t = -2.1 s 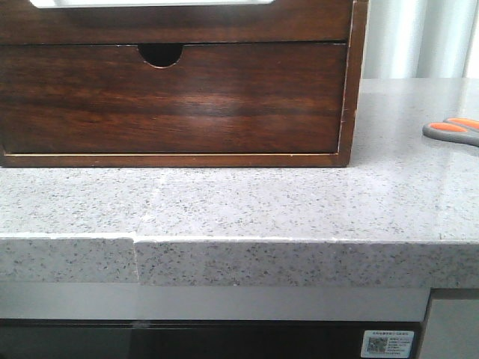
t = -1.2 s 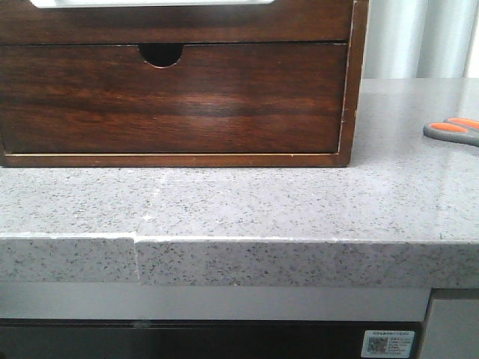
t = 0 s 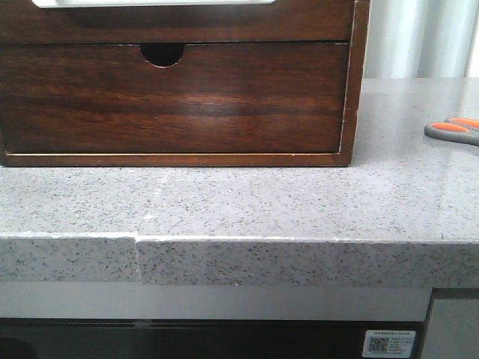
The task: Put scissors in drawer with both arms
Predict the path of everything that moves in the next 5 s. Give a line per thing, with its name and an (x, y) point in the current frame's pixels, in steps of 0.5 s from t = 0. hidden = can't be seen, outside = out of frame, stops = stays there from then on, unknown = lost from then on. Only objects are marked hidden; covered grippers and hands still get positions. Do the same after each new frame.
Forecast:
wooden drawer with white handle: (174, 21) (174, 21) (174, 21) (174, 21) (178, 22) (188, 25) (190, 28) (193, 31) stops

